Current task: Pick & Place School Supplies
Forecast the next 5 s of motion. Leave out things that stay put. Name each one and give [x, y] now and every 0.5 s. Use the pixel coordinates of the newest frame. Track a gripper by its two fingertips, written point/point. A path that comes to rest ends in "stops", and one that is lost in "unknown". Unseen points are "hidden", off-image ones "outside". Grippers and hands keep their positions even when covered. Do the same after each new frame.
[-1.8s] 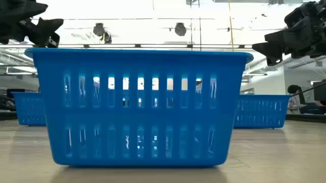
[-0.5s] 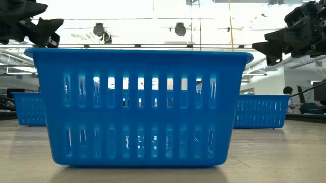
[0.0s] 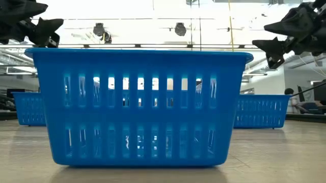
robot's right gripper: [263, 44]/[254, 56] [245, 56]/[246, 61] [251, 95]/[255, 91] [253, 108]/[257, 106] [257, 116]/[257, 112] [259, 118]/[259, 116] [259, 117]/[259, 116] [256, 108]/[257, 106] [241, 95]/[242, 93] [220, 79]/[219, 79] [221, 62]/[218, 64]

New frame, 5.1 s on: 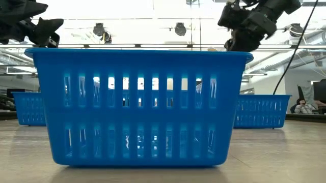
beige supply pack: [222, 60] [237, 85] [239, 92] [239, 96] [239, 96] [239, 96] hidden hidden hidden hidden hidden
robot's right gripper: [225, 66]/[222, 68] [234, 89]/[230, 89] [237, 90]/[234, 91] [241, 96]/[237, 96] [241, 96]/[237, 96] [241, 96]/[237, 96] [241, 96]/[236, 96] [240, 91]/[235, 91] [236, 85]/[236, 83] [253, 107]/[253, 104] [253, 120]/[252, 117]

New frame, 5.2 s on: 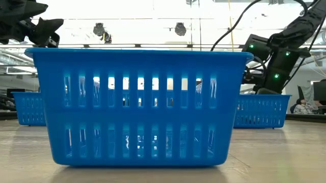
yellow-brown supply pack: hidden hidden hidden hidden hidden [236, 85] [235, 80] [235, 69] [233, 62] [231, 55] [241, 70]
robot's right gripper: [255, 122]/[254, 119] [255, 123]/[254, 120] [252, 120]/[251, 118] [248, 116]/[248, 114] [239, 92]/[239, 92] [239, 83]/[238, 84] [241, 80]/[238, 81] [243, 65]/[239, 69] [243, 40]/[237, 43] [246, 56]/[241, 57] [256, 76]/[250, 77]

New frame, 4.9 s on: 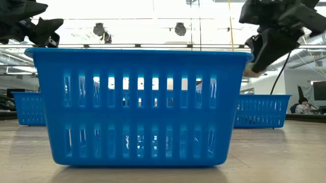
yellow-brown supply pack: [239, 67] [245, 83] [248, 90] [250, 90] [251, 90] [250, 90] [250, 90] [250, 93] hidden hidden hidden
robot's right gripper: [255, 73]/[249, 73] [261, 90]/[255, 90] [265, 94]/[258, 96] [266, 95]/[259, 96] [266, 95]/[259, 96] [265, 95]/[258, 96] [264, 94]/[257, 95] [266, 94]/[256, 96] [266, 94]/[256, 96] [248, 80]/[243, 83] [235, 84]/[235, 85]

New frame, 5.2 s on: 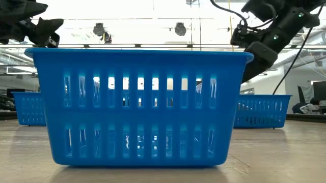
robot's right gripper: [233, 85]/[233, 85] [230, 88]/[232, 87] [229, 89]/[234, 88] [237, 98]/[242, 96] [246, 108]/[248, 105] [246, 114]/[248, 112] [247, 119]/[248, 116] [250, 123]/[253, 122] [242, 119]/[247, 117] [241, 129]/[245, 125] [236, 125]/[240, 122]

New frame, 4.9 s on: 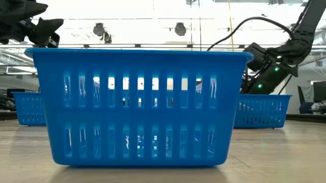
robot's right gripper: [239, 126]/[242, 124] [232, 119]/[235, 117] [227, 105]/[231, 104] [224, 96]/[228, 97] [220, 88]/[222, 91] [222, 85]/[221, 89] [228, 82]/[224, 86] [234, 90]/[230, 94] [237, 93]/[232, 96] [241, 98]/[236, 102] [236, 93]/[232, 96]

